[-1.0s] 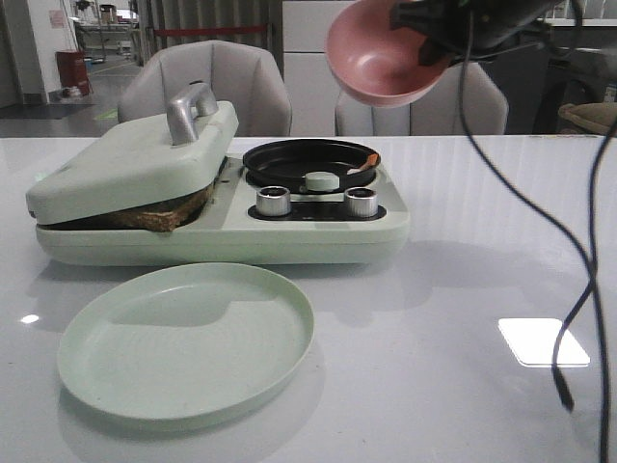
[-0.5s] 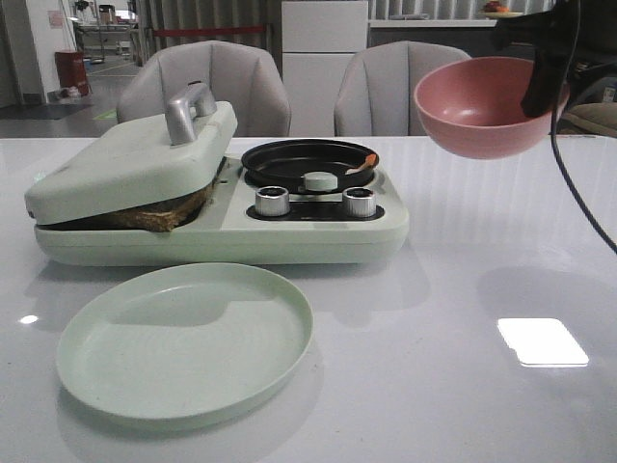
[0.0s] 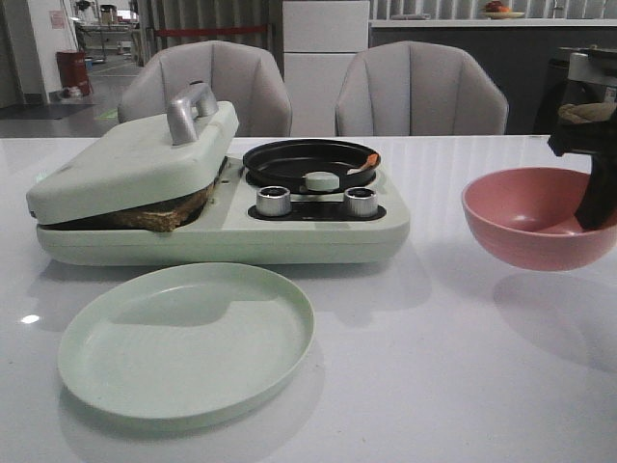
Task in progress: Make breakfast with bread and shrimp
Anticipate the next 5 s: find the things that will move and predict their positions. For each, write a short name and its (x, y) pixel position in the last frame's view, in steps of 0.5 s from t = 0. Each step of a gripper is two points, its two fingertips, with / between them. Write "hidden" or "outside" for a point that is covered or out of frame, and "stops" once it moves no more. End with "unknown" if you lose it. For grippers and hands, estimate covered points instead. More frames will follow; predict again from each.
pink bowl: (543, 218) (531, 243) (541, 247) stops
robot's right gripper: (586, 218)/(608, 221) (574, 244)/(597, 246) (574, 107)/outside outside outside outside stops

